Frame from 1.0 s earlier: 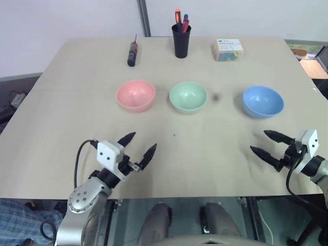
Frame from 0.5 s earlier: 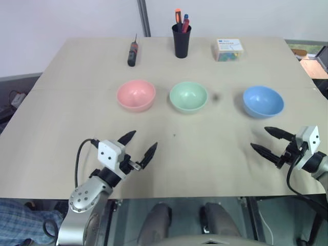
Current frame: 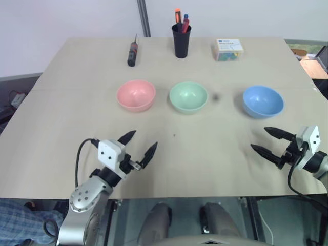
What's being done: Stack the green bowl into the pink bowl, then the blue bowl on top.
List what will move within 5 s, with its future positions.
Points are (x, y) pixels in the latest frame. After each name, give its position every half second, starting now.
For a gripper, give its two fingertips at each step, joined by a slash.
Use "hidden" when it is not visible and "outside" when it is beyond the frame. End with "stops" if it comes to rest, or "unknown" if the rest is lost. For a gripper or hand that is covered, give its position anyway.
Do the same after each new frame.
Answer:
pink bowl: (136, 96) (136, 96) (136, 96) (136, 96) (148, 101) (175, 115) (188, 129) (187, 131) (185, 131) stops
green bowl: (189, 97) (189, 97) (189, 97) (189, 97) (192, 97) (200, 97) (205, 96) (204, 96) (202, 95) (204, 93) (205, 92)
left gripper: (136, 130)/(157, 141) (137, 109)/(158, 119) (141, 101)/(159, 113) (147, 102)/(155, 106) (157, 110)/(162, 114) (178, 127)/(181, 133) (191, 134)/(190, 146) (179, 109)/(185, 134) (158, 96)/(169, 119) (141, 102)/(155, 124) (123, 108)/(141, 129)
right gripper: (264, 128)/(250, 145) (262, 114)/(248, 133) (265, 109)/(248, 128) (269, 112)/(252, 131) (271, 111)/(254, 131) (269, 113)/(253, 136) (267, 115)/(252, 137) (257, 109)/(243, 130) (232, 92)/(221, 112) (220, 96)/(212, 110) (208, 100)/(202, 108)

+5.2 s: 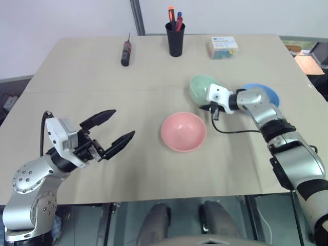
green bowl: (206, 91) (201, 100) (195, 110) (189, 121) (182, 126) stops
blue bowl: (259, 99) (259, 99) (259, 99) (259, 99) (257, 98) (255, 96) (233, 98) (196, 109) (183, 124) stops
left gripper: (116, 110)/(135, 131) (123, 105)/(140, 128) (132, 101)/(146, 125) (141, 97)/(153, 122) (146, 95)/(157, 121) (149, 93)/(160, 119) (142, 95)/(153, 119) (127, 101)/(137, 124) (120, 108)/(130, 130) (114, 112)/(127, 132) (109, 117)/(125, 135)
right gripper: (203, 101)/(198, 107) (210, 103)/(205, 111) (218, 104)/(214, 115) (227, 105)/(223, 120) (240, 102)/(234, 113) (244, 102)/(238, 110) (233, 107)/(224, 116) (212, 108)/(200, 125) (214, 97)/(207, 120) (248, 108)/(240, 129) (270, 117)/(262, 136)

